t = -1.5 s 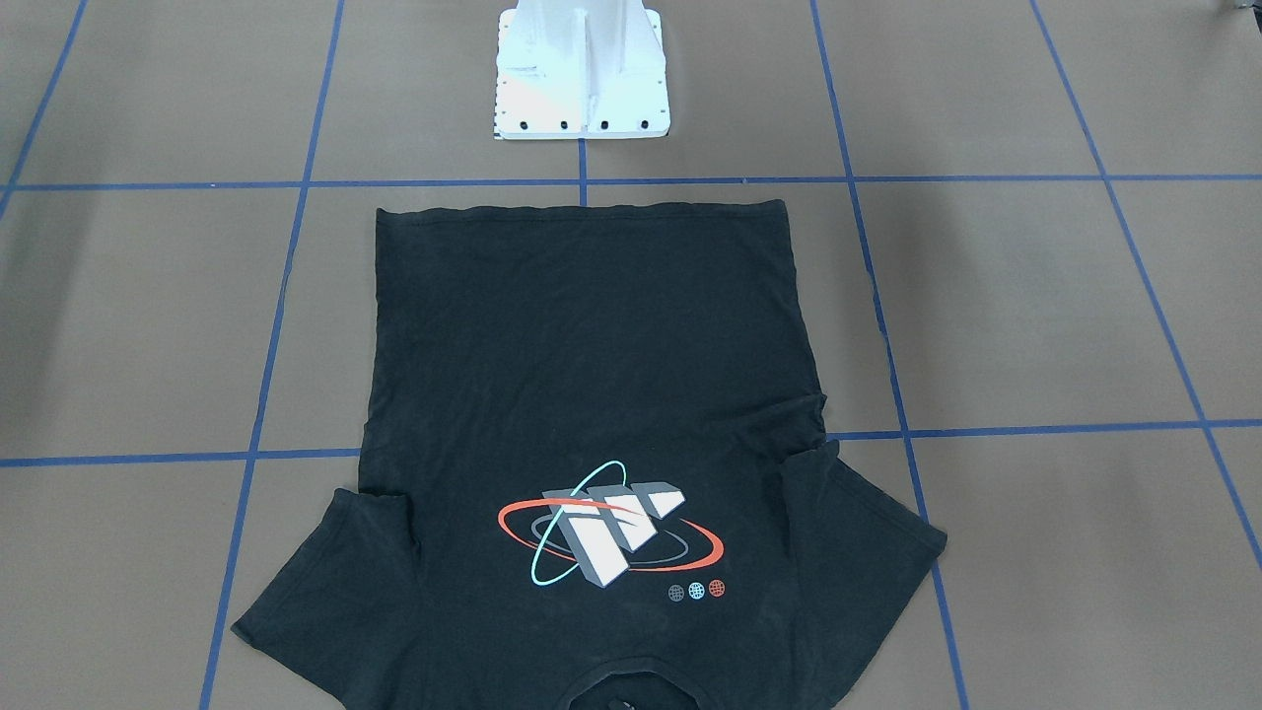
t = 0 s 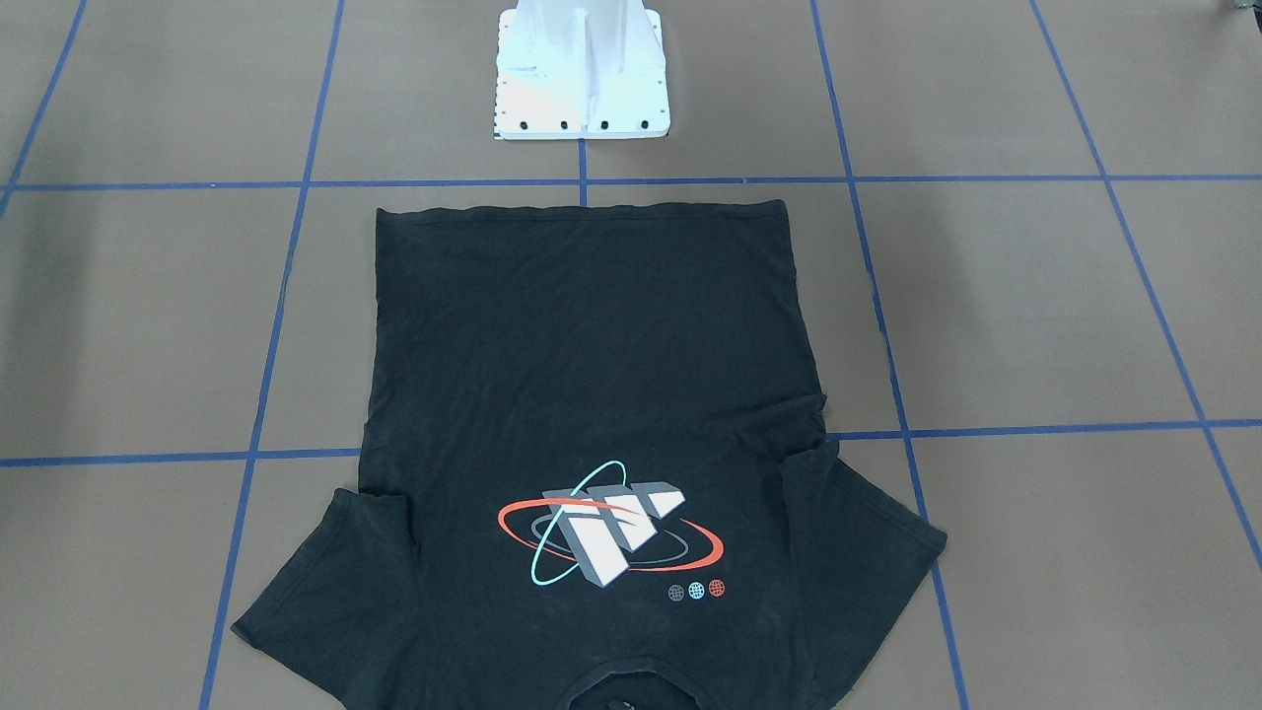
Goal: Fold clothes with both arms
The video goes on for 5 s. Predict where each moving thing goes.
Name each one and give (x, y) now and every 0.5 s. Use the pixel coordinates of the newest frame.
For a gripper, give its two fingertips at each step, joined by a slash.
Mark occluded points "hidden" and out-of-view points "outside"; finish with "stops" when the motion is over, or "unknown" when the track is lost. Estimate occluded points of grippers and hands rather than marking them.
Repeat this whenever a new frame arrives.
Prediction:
robot's left gripper: outside outside/(1244, 367) outside/(1220, 414) (1252, 485)/(1167, 457) (1201, 505)/(1126, 485) stops
robot's right gripper: outside outside (72, 499)/outside (172, 533)/(79, 563) (214, 562)/(131, 597) (252, 578)/(165, 618) (253, 603)/(165, 643) (268, 608)/(188, 646) (276, 611)/(206, 644) (270, 616)/(220, 639) (265, 616)/(219, 637)

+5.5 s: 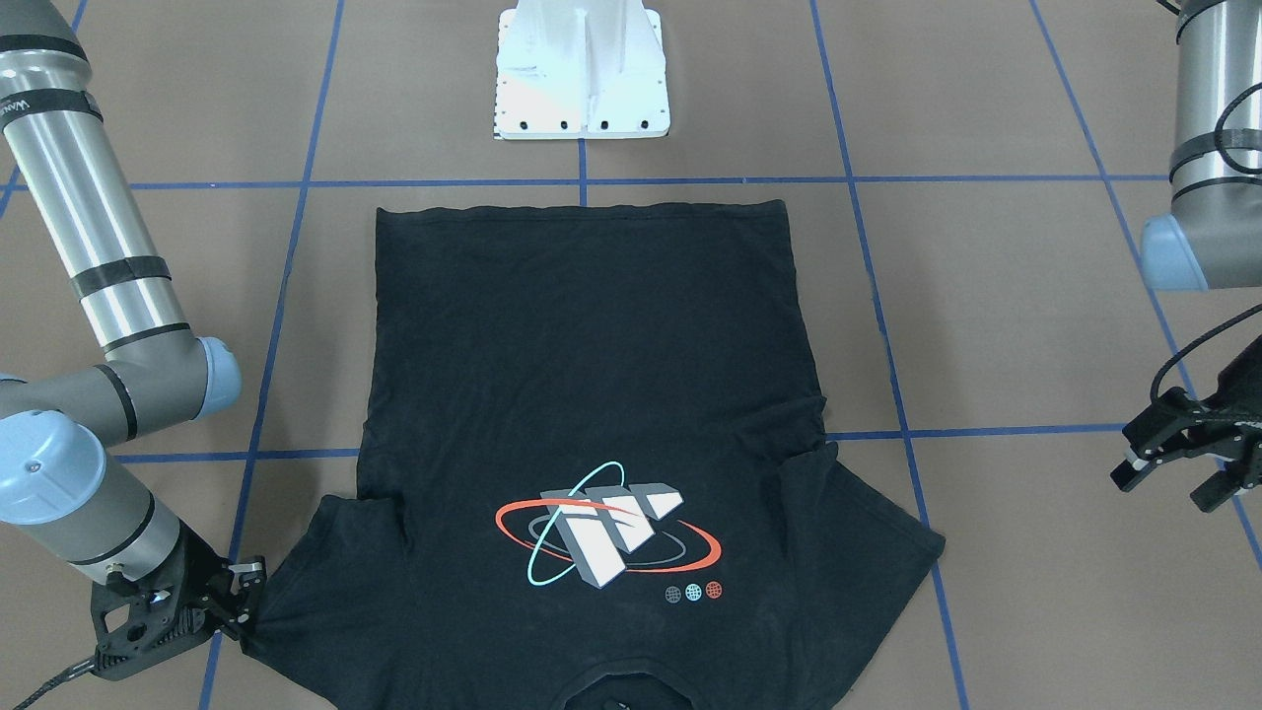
robot's left gripper: (1193, 505)/(1118, 485) (1194, 505)/(1119, 485) (1193, 504)/(1119, 485) (1193, 504)/(1119, 485) (1194, 503)/(1120, 483) (1193, 504)/(1119, 484) (1155, 513)/(1081, 494) (1048, 548)/(974, 534) (977, 554)/(908, 545) (971, 551)/(910, 544) (970, 552)/(918, 546)
robot's right gripper: (252, 625)/(237, 633) (253, 639)/(251, 640) (304, 635)/(303, 636) (458, 591)/(457, 592) (501, 601)/(500, 601) (537, 601)/(509, 609) (575, 605)/(485, 624) (549, 616)/(455, 633) (544, 609)/(450, 626) stops

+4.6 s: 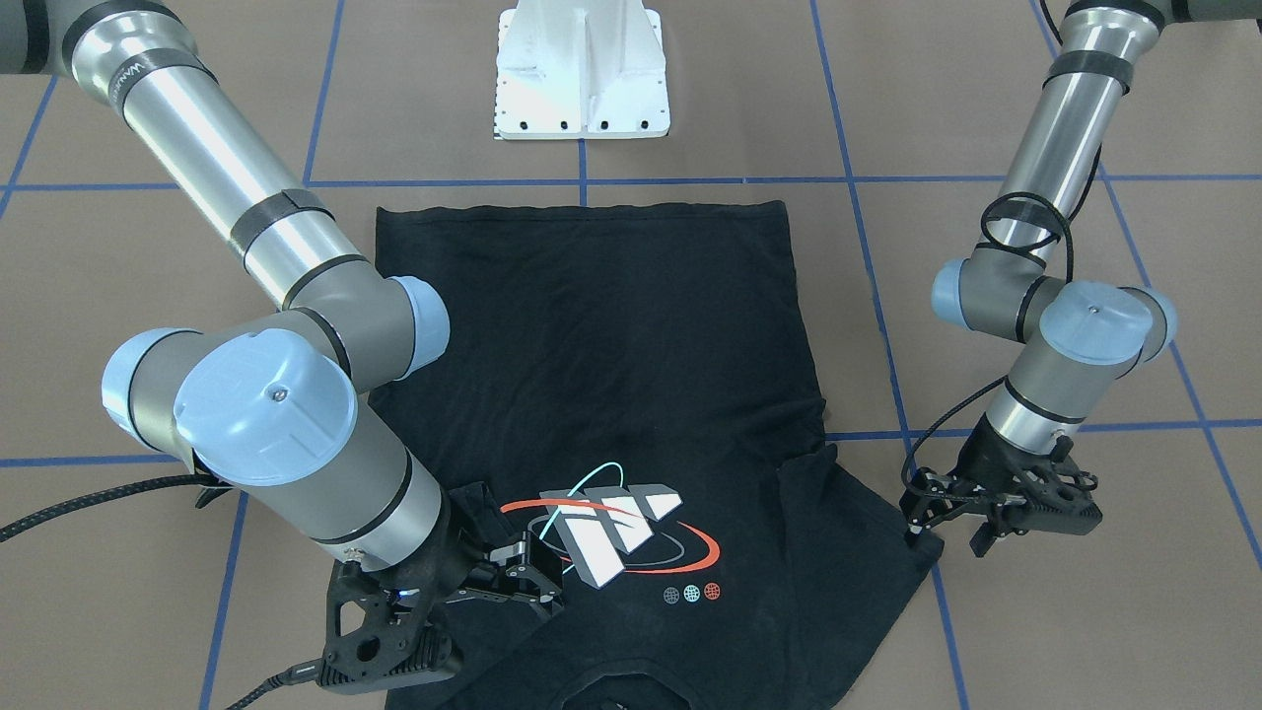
robot's left gripper: (971, 551)/(912, 544) (967, 552)/(919, 546) (959, 550)/(918, 545) (953, 549)/(916, 544) (945, 549)/(918, 545) (942, 548)/(918, 545) (930, 547)/(923, 546) (914, 542)/(914, 542) (875, 532)/(874, 532) (762, 559)/(762, 559) (718, 586)/(718, 586)

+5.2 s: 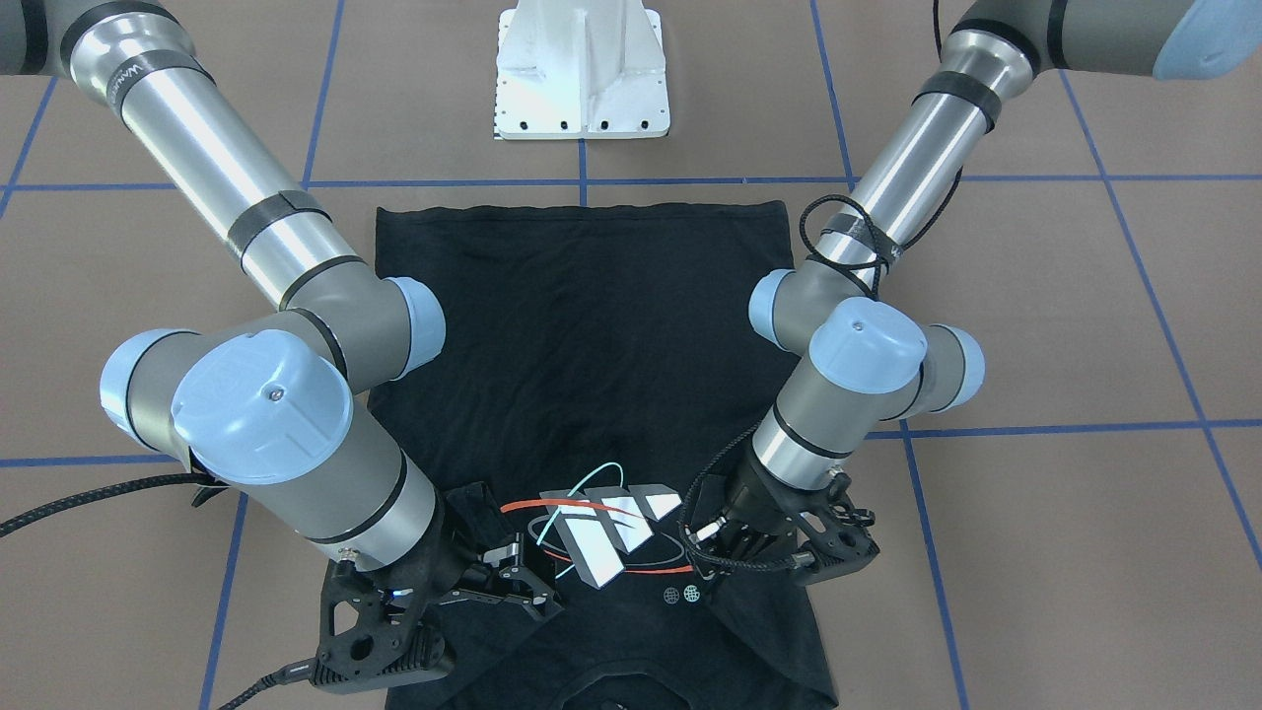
robot's left gripper: (703, 587)/(703, 587) (676, 579)/(675, 579) (694, 578)/(657, 585) (708, 544)/(642, 551) (787, 418)/(731, 414) (858, 321)/(807, 320) (881, 292)/(832, 291) (872, 289)/(821, 286) stops
robot's right gripper: (536, 610)/(443, 627) (527, 611)/(435, 627) (522, 611)/(430, 627) (512, 579)/(424, 592) (437, 478)/(359, 480) (354, 398)/(286, 398) (347, 296)/(284, 301) (397, 230)/(337, 235) (418, 212)/(360, 216) (416, 211)/(369, 215) (410, 214)/(371, 217)

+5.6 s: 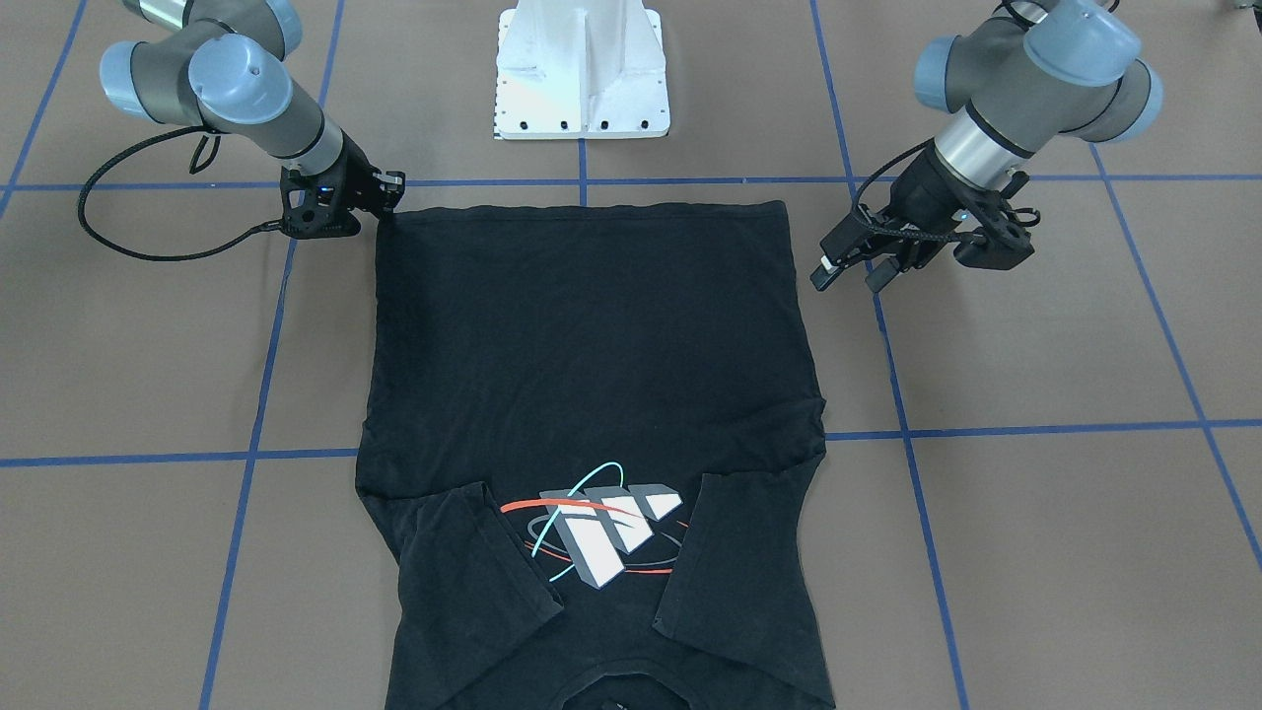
robot's left gripper: (867, 290)/(816, 287) (864, 288)/(814, 285) (845, 262)/(794, 259) (818, 223)/(769, 221) (807, 205)/(758, 204) (797, 199)/(748, 199) (791, 202)/(745, 202) (777, 208)/(746, 208) (772, 206)/(747, 206) (759, 200)/(758, 200) (760, 189)/(759, 189)
robot's right gripper: (392, 215)/(385, 215) (383, 211)/(381, 211) (387, 204)/(385, 204) (392, 197)/(390, 197) (390, 195)/(389, 195) (389, 194)/(387, 194) (388, 193)/(386, 194) (382, 193)/(381, 193) (379, 192)/(378, 193) stops

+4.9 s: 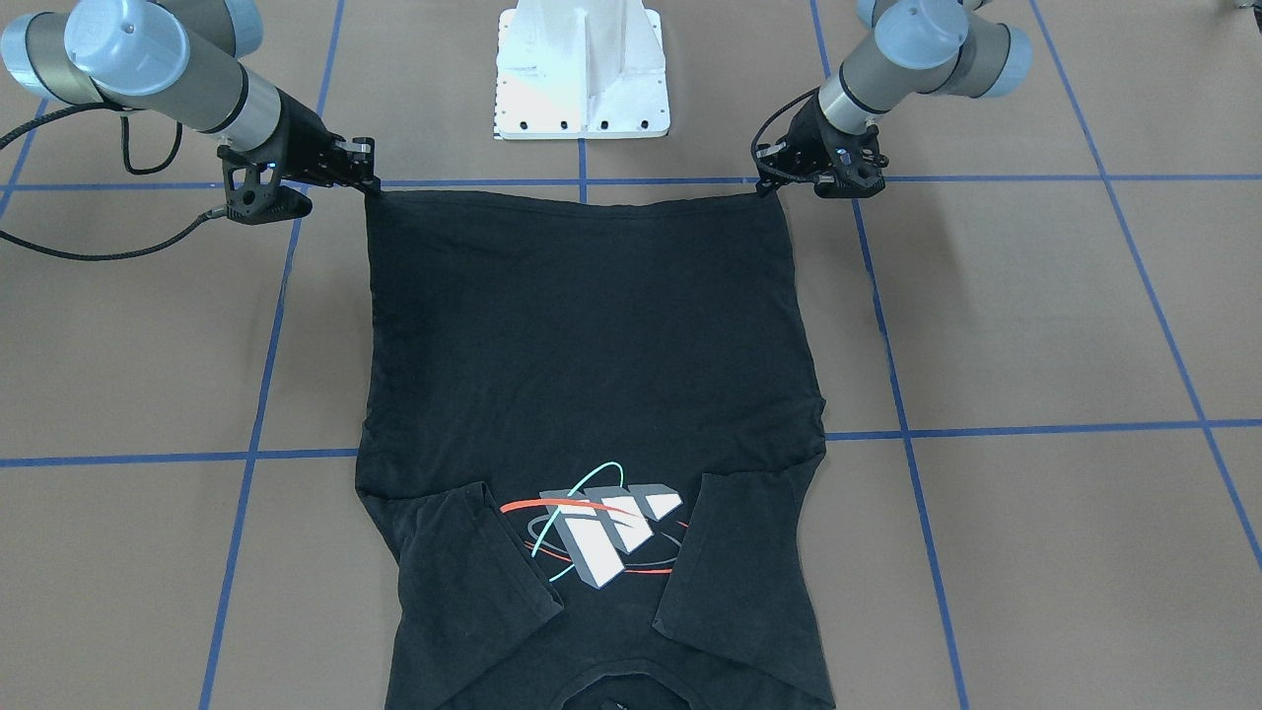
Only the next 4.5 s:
black T-shirt with logo: (590, 454) (584, 404) (579, 353) (571, 323) (562, 302) (563, 329) (564, 354) (564, 375) (564, 397) (564, 412)
robot's left gripper: (760, 193)/(759, 193) (769, 133)/(767, 132) (767, 55)/(766, 55) (762, 35)/(761, 34) (756, 34)/(754, 34) (777, 77)/(775, 76) (782, 151)/(781, 150) (807, 208)/(805, 208) (798, 265)/(796, 265) (797, 322)/(795, 322)
robot's right gripper: (377, 188)/(376, 188) (361, 128)/(359, 128) (316, 59)/(315, 60) (282, 56)/(281, 56) (272, 89)/(271, 89) (271, 145)/(270, 145) (245, 207)/(244, 208) (249, 273)/(247, 273) (267, 346)/(266, 346) (270, 402)/(269, 402)

